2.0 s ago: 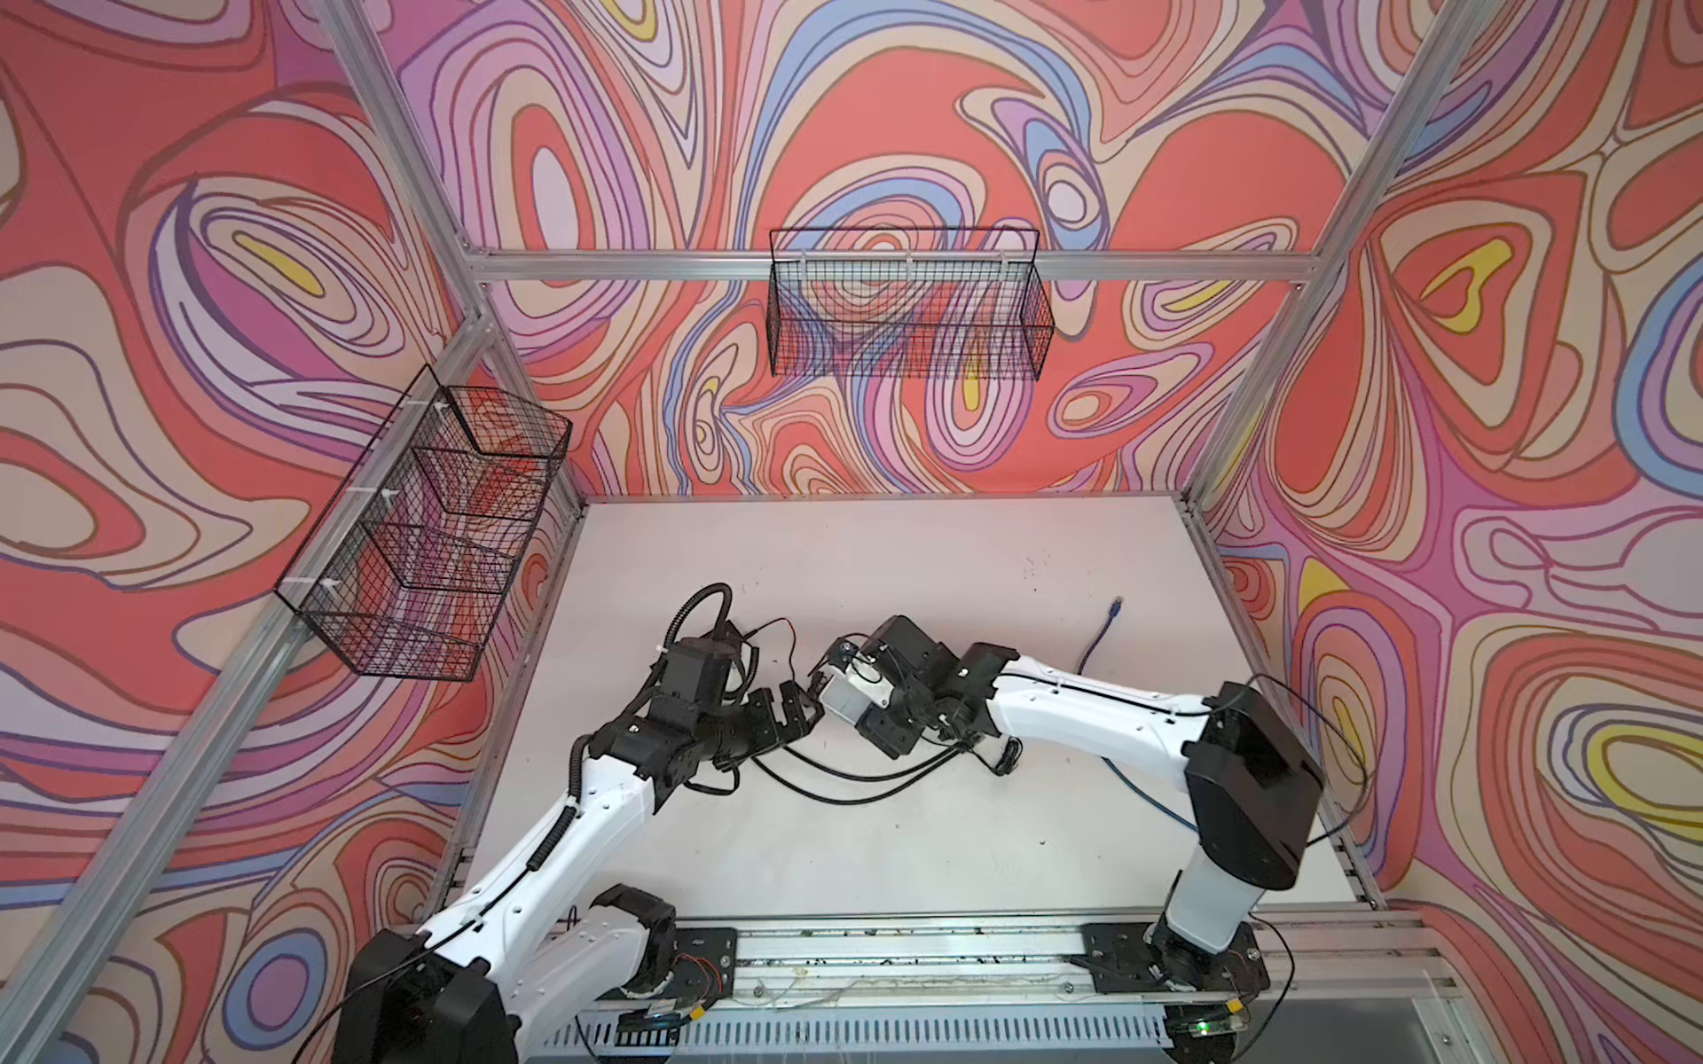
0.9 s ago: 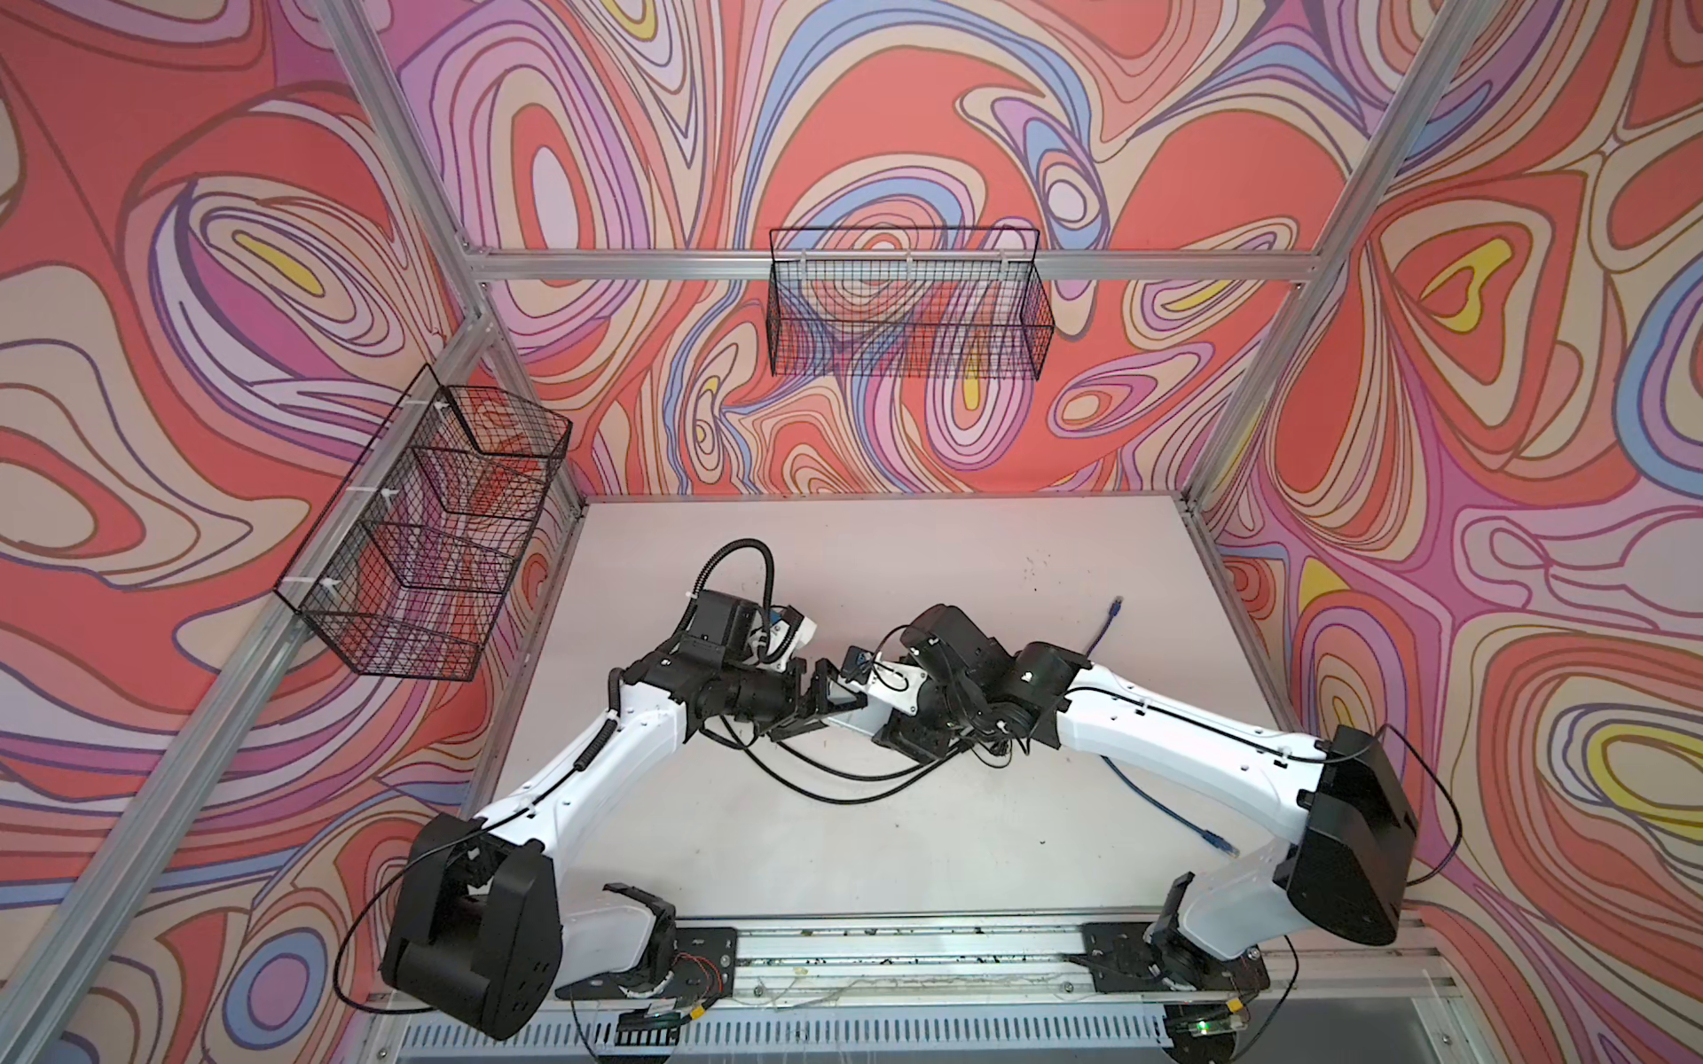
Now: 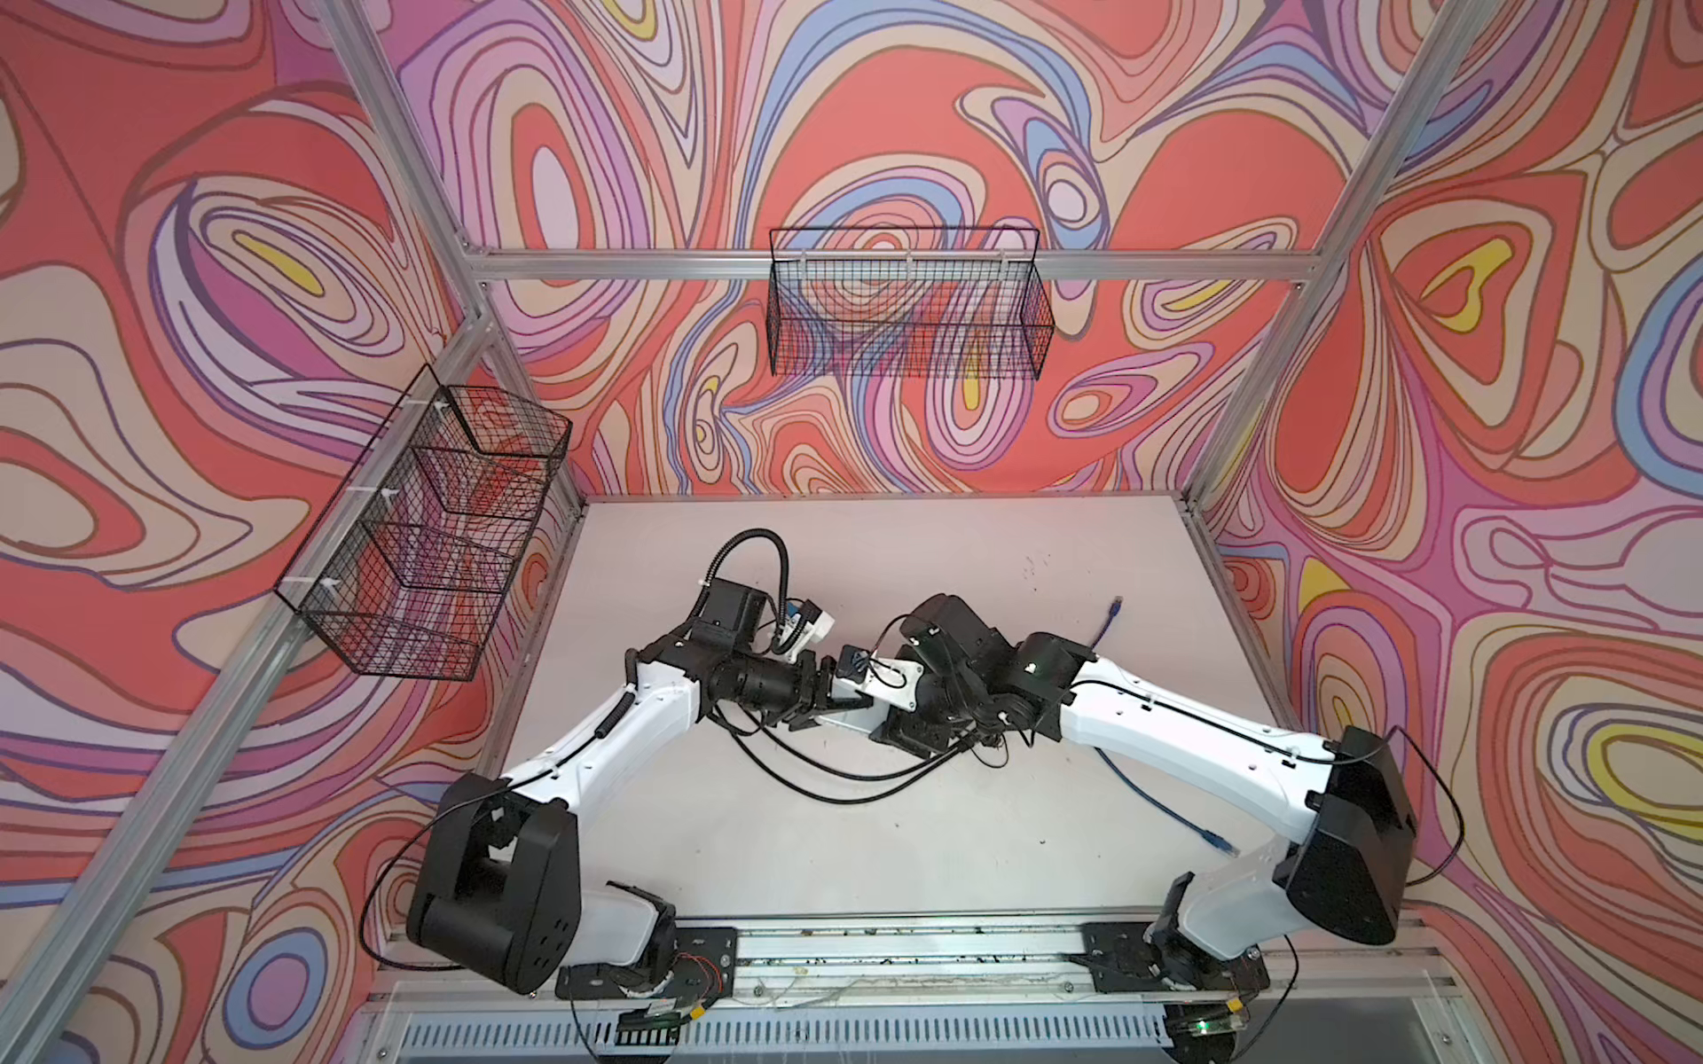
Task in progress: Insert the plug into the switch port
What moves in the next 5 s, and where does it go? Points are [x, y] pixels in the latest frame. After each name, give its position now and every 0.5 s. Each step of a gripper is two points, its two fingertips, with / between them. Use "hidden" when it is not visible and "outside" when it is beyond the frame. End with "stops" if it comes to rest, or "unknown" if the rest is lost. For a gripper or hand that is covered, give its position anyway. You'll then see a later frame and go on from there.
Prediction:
white network switch: [862, 710] [862, 708] [878, 695] [894, 683] [923, 656] [957, 626] [1001, 581] [1014, 534] [981, 533] [975, 553] [974, 561]
robot's left gripper: [851, 714]/[871, 702] [856, 718]/[872, 708] [860, 717]/[868, 713] [878, 700]/[885, 695] [880, 689]/[887, 683] [945, 644]/[953, 638] [998, 592]/[1008, 586] [1016, 539]/[1027, 534] [979, 537]/[989, 531] [973, 563]/[983, 557] [974, 566]/[984, 560]
robot's right gripper: [874, 737]/[886, 685] [870, 736]/[880, 684] [871, 737]/[881, 685] [891, 720]/[919, 676] [987, 668]/[1046, 662] [1094, 655]/[1133, 673] [1110, 634]/[1141, 650] [1102, 618]/[1126, 630] stops

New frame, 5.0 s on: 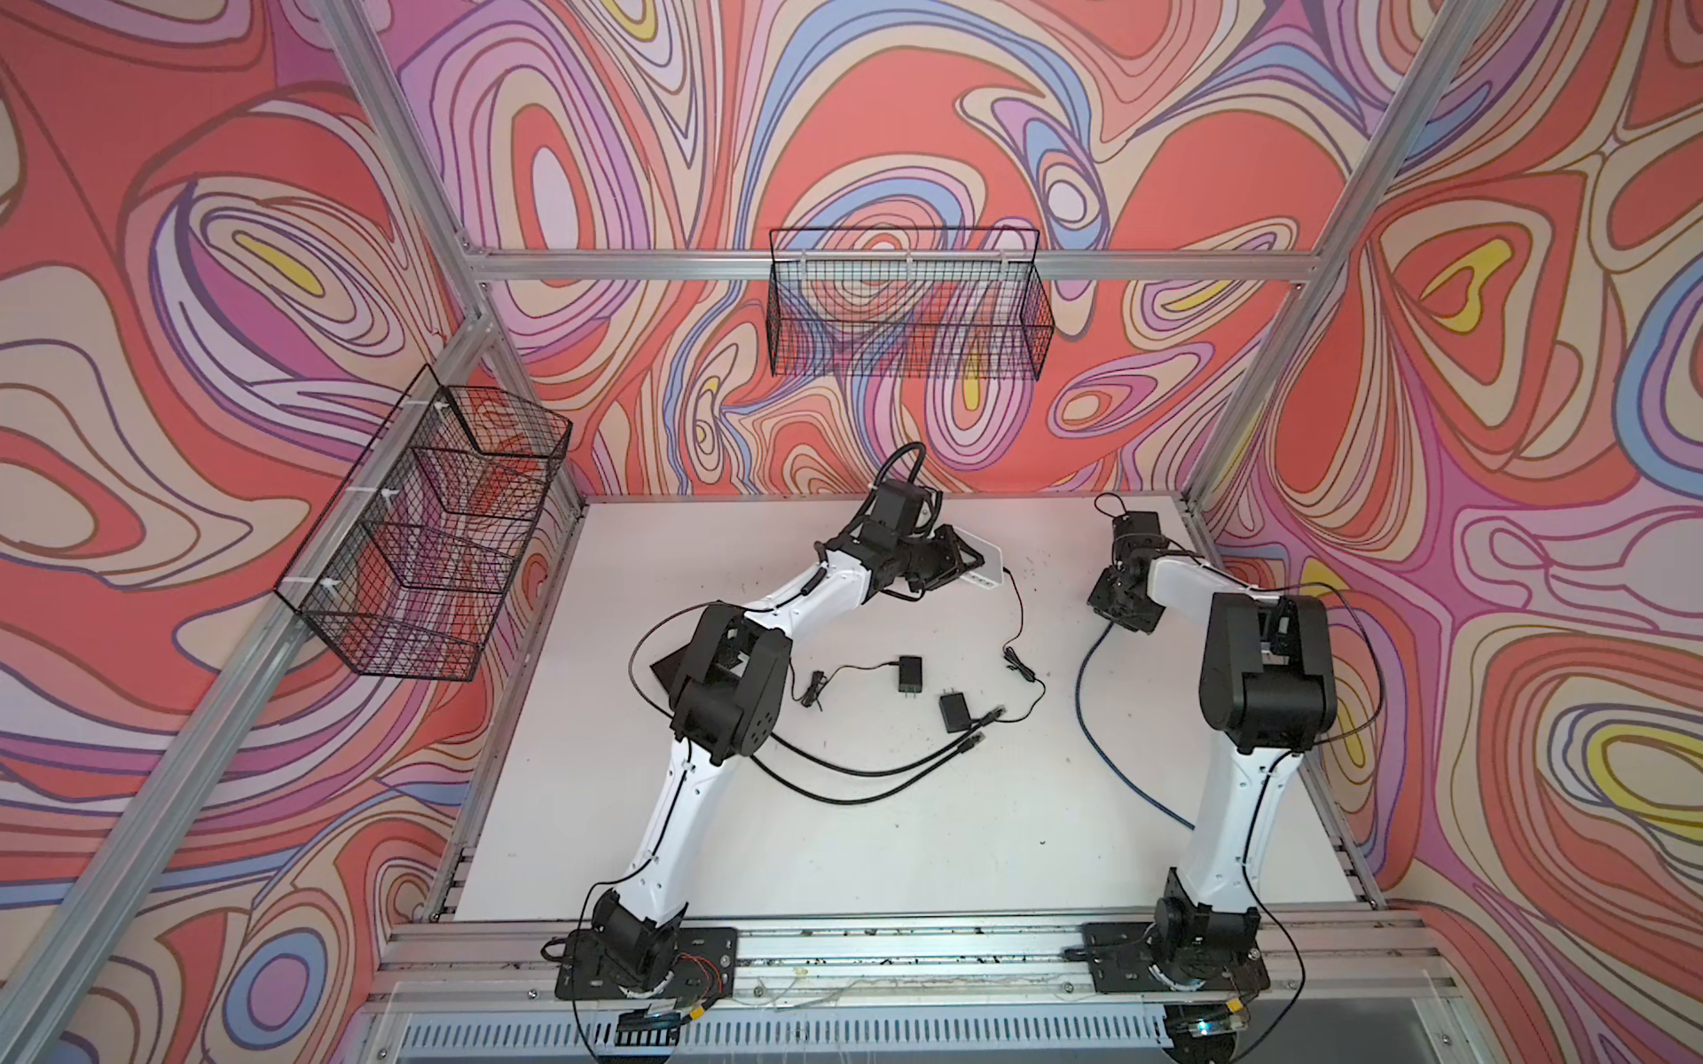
white network switch: [974, 561] [968, 566] [961, 572] [950, 583] [946, 591] [950, 591] [952, 593] [950, 591] [946, 587] stops
blue ethernet cable: [1102, 753] [1096, 750] [1088, 747] [1056, 790] [1051, 801] [1038, 801] [1029, 792] [1023, 788] [1018, 784] stops
robot's left gripper: [974, 566]/[984, 560] [969, 576]/[979, 570] [959, 580]/[968, 574] [948, 590]/[957, 583] stops
robot's right gripper: [1112, 613]/[1122, 617] [1106, 611]/[1110, 612] [1045, 590]/[1049, 590] [998, 649]/[1001, 648] [986, 662]/[990, 661] [973, 661]/[976, 660] [965, 643]/[968, 642] [959, 639]/[963, 639] [957, 634]/[961, 634] [953, 629]/[957, 629] [945, 627]/[949, 626]

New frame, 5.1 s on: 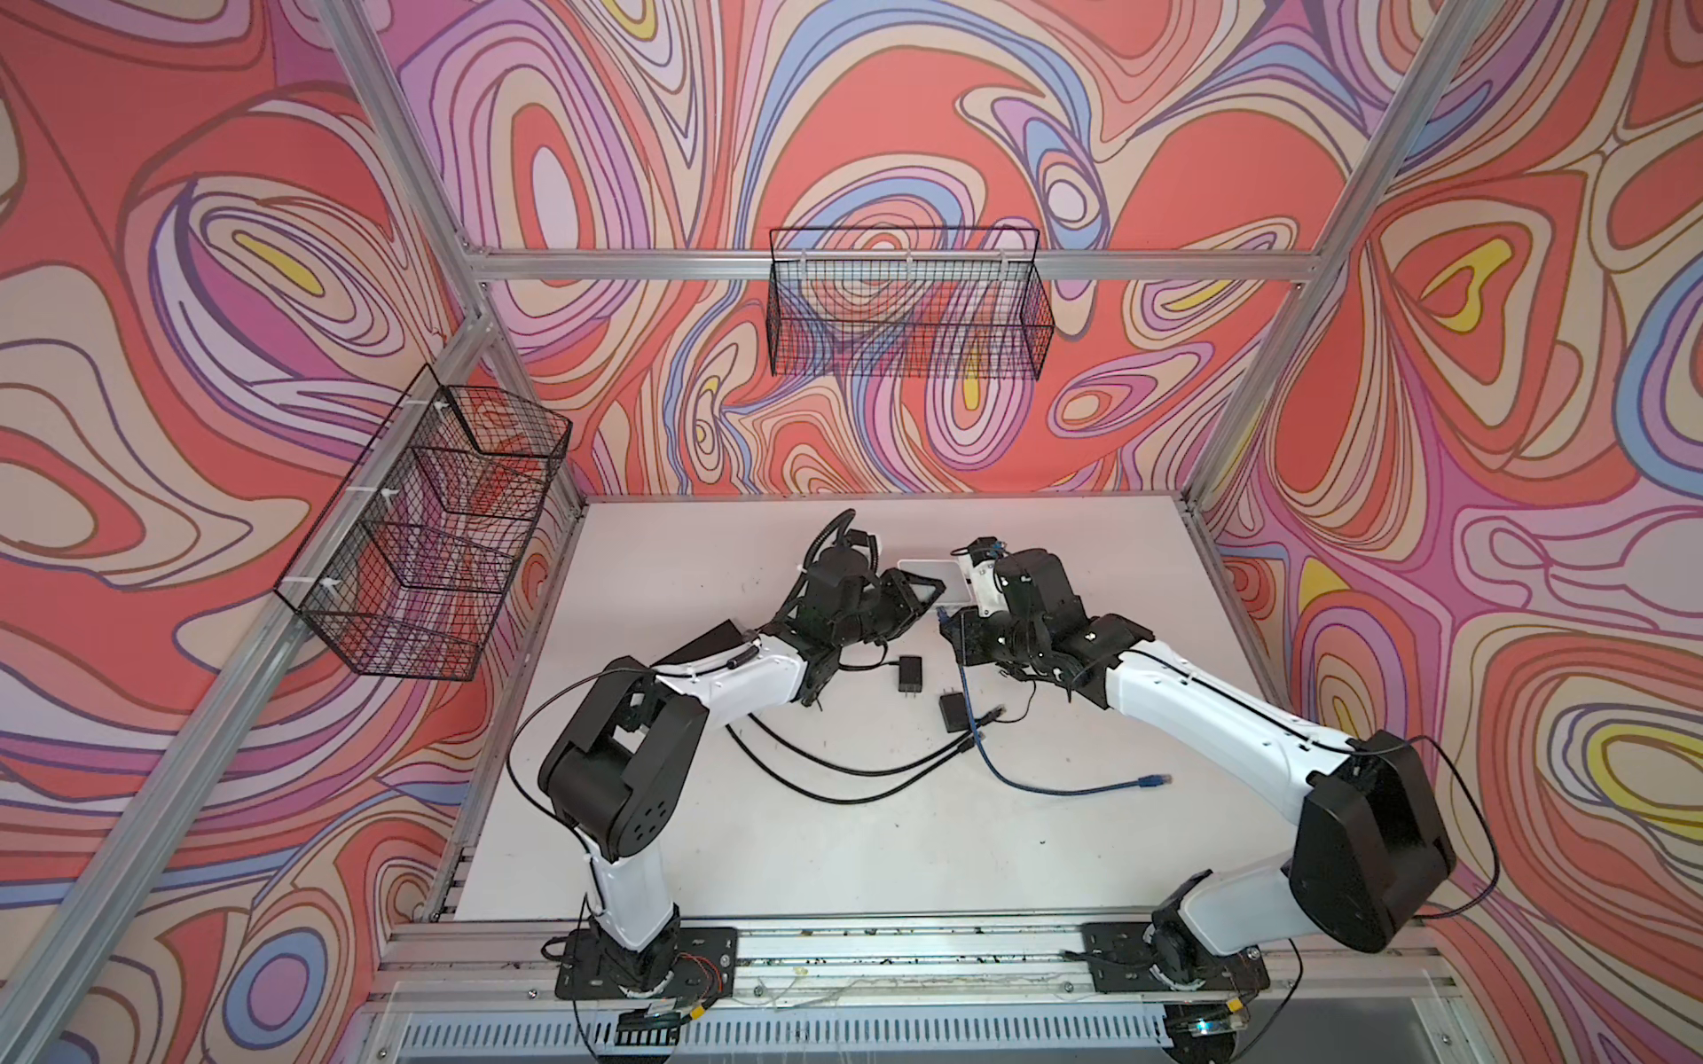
white network switch: [934, 583] [934, 581] [934, 580] [939, 583] [939, 583] [940, 584] [944, 579] [950, 588] [952, 604] [954, 619] [940, 623]
blue ethernet cable: [1006, 779] [1002, 777] [998, 774] [1006, 777] [1009, 777] [1014, 776] [1017, 772] [1020, 780] [1023, 795] [1026, 810] [1015, 813]
robot's left gripper: [940, 598]/[947, 591] [935, 593]/[943, 586] [937, 599]/[945, 592] [943, 605]/[952, 599] [942, 605]/[951, 599] [943, 609]/[952, 603] [950, 604]/[959, 598] [960, 607]/[968, 601] [969, 622]/[978, 615] [962, 646]/[971, 640] [947, 640]/[956, 633]
robot's right gripper: [944, 625]/[948, 624] [941, 616]/[945, 616] [943, 621]/[947, 621] [952, 624]/[956, 624] [948, 623]/[952, 622] [947, 628]/[950, 627] [955, 620]/[958, 619] [964, 626]/[967, 625] [965, 636]/[975, 632] [993, 652]/[1008, 647] [1013, 708]/[1032, 709]

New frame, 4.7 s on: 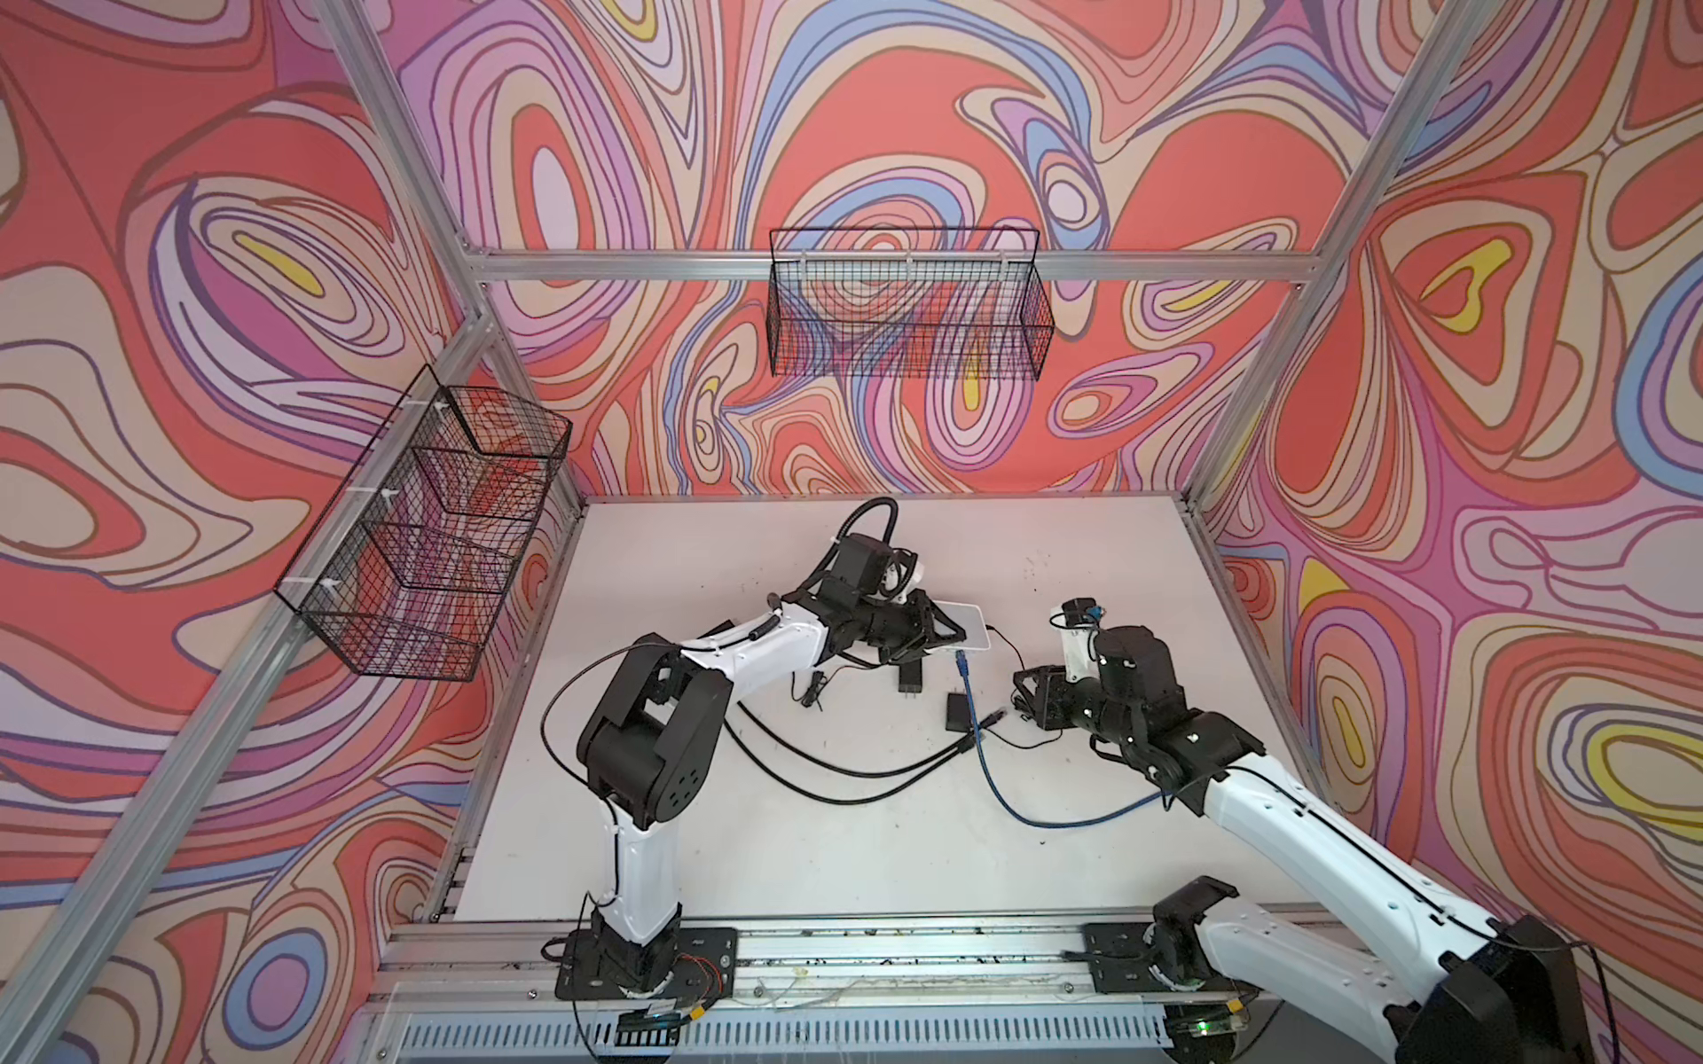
white network switch: [955, 625] [931, 621] [915, 622] [906, 625] [897, 628] [930, 617] [964, 606] [998, 596] stops
blue ethernet cable: [1027, 817] [1006, 811] [994, 810] [988, 812] [982, 814] [1016, 806] [1049, 798] [1083, 790] stops
black power adapter: [953, 710] [953, 710] [953, 710] [953, 710] [953, 710] [992, 690] [1031, 669] [1070, 649] stops
robot's left gripper: [956, 643]/[966, 637] [932, 637]/[941, 631] [904, 649]/[913, 642] [897, 647]/[907, 640] [898, 646]/[908, 639] [906, 644]/[915, 637] [956, 613]/[965, 606] [1002, 608]/[1010, 601] [1012, 608]/[1019, 600] [1004, 617]/[1022, 600] [971, 623]/[1013, 591]
robot's right gripper: [1014, 676]/[1031, 675] [992, 721]/[1012, 721] [941, 706]/[967, 704] [941, 702]/[968, 700] [946, 708]/[974, 706] [950, 711]/[971, 709] [1005, 670]/[1026, 670] [1060, 652]/[1081, 655] [1065, 645]/[1085, 648] [1065, 645]/[1087, 649] [1058, 659]/[1090, 666]

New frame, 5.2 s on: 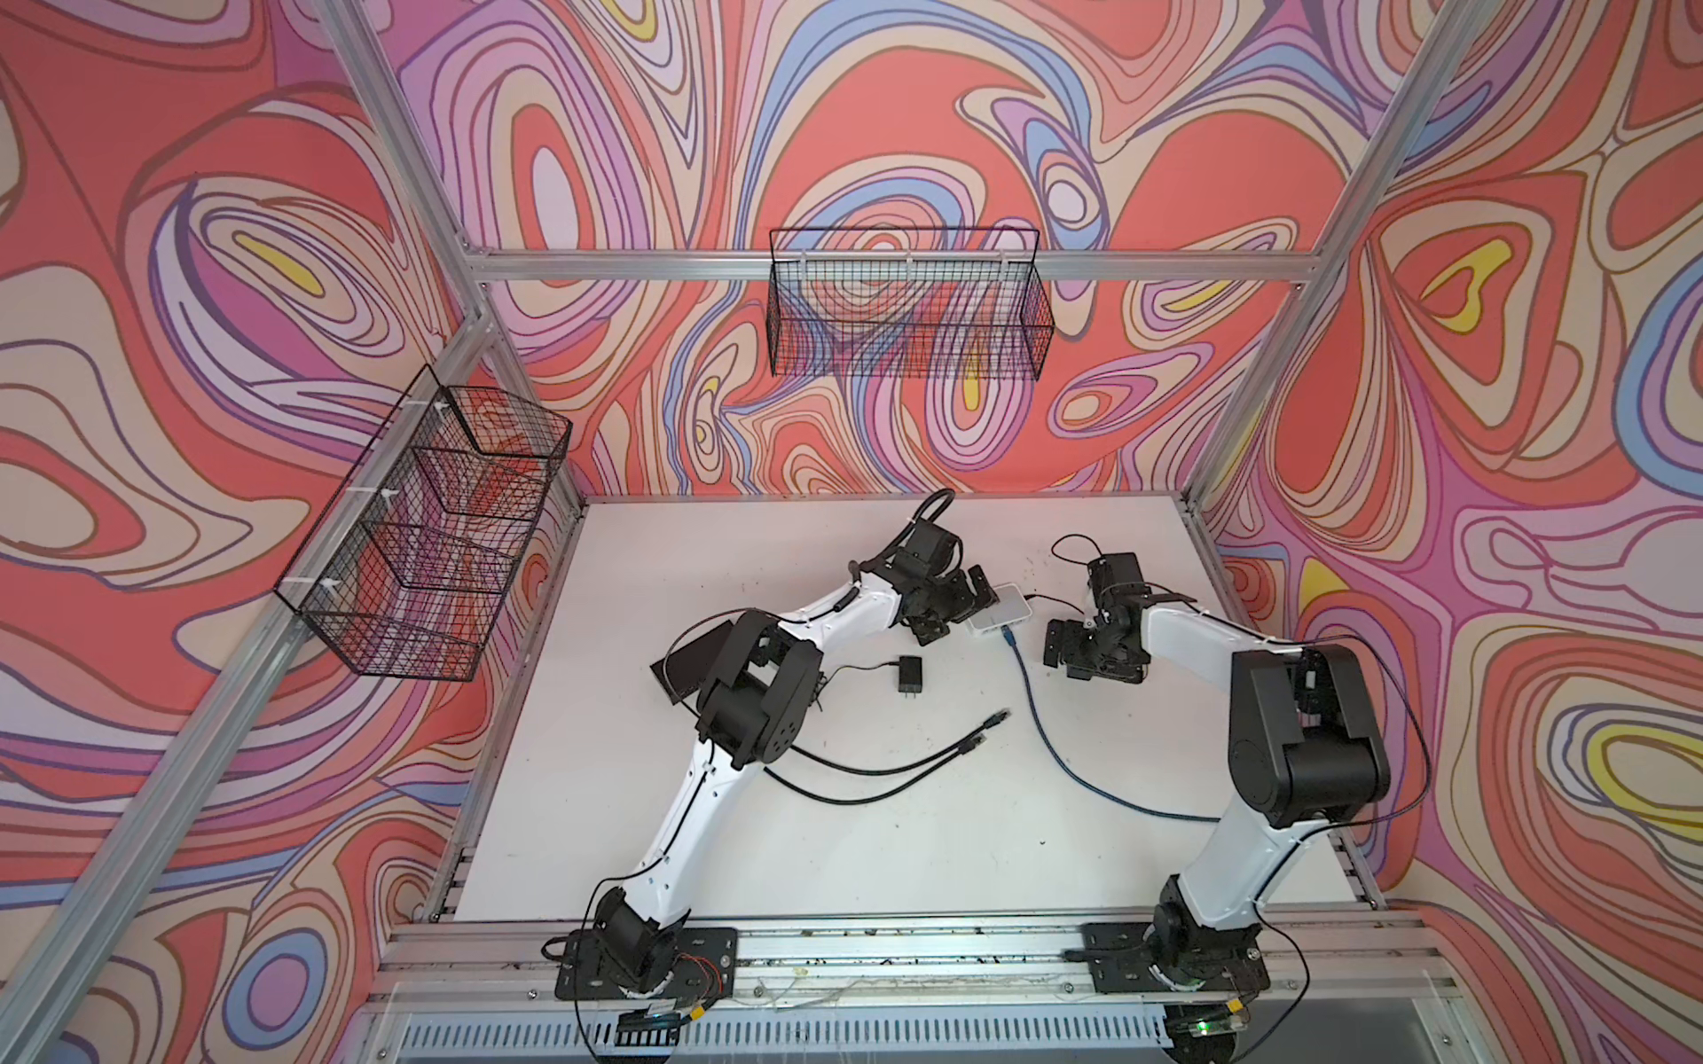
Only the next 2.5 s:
robot's left gripper: [952, 628]/[999, 599] [906, 606]/[963, 587] [776, 591]/[844, 599] [652, 643]/[721, 641] stops
robot's right gripper: [1046, 656]/[1103, 668] [1063, 622]/[1124, 636] [1086, 617]/[1148, 631] [1086, 631]/[1151, 637] [1077, 627]/[1139, 632] [1072, 609]/[1133, 614]

